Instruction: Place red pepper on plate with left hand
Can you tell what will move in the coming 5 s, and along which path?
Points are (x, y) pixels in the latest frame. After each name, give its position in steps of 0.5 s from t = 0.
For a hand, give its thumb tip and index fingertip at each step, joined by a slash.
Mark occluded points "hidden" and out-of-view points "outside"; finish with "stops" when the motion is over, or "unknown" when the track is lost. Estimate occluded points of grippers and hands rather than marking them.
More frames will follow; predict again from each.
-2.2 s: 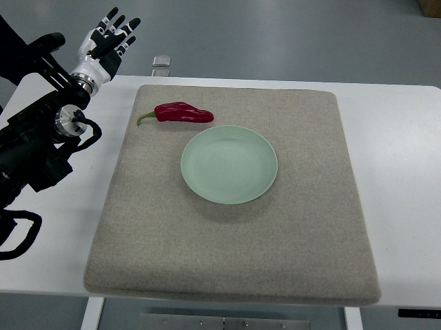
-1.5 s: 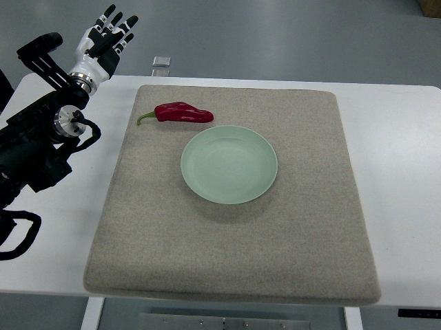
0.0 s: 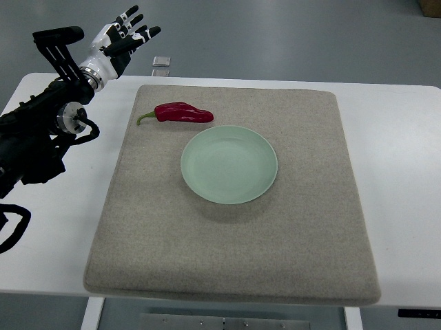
red pepper: (179, 113) (179, 113) (179, 113) (179, 113) (179, 113) (179, 113) (179, 114) (179, 112) (192, 103) (230, 122) (237, 137)
black and white robot hand: (158, 30)/(136, 8) (173, 75)/(166, 39) (181, 111)/(188, 65) (178, 128)/(198, 84) (179, 135)/(204, 94) (179, 134)/(200, 102) (180, 131)/(196, 107) (183, 123)/(193, 106) (196, 116)/(206, 97) (232, 135)/(245, 116) (238, 150)/(253, 132)

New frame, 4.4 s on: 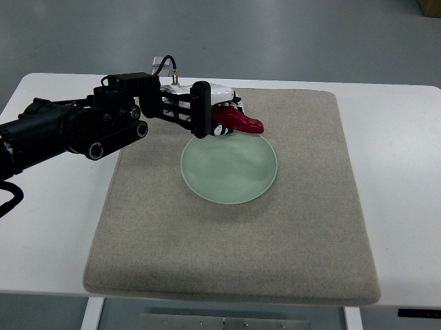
red pepper: (228, 118) (235, 134) (240, 146) stops
black and white robot hand: (231, 131)/(243, 113) (237, 147)/(251, 129) (240, 160)/(256, 142) (237, 164)/(260, 141) (221, 144)/(246, 116) (197, 108)/(215, 75) (185, 61)/(181, 13) (171, 16)/(149, 0) (158, 12)/(134, 0) (148, 13)/(127, 0) (150, 22)/(130, 6)

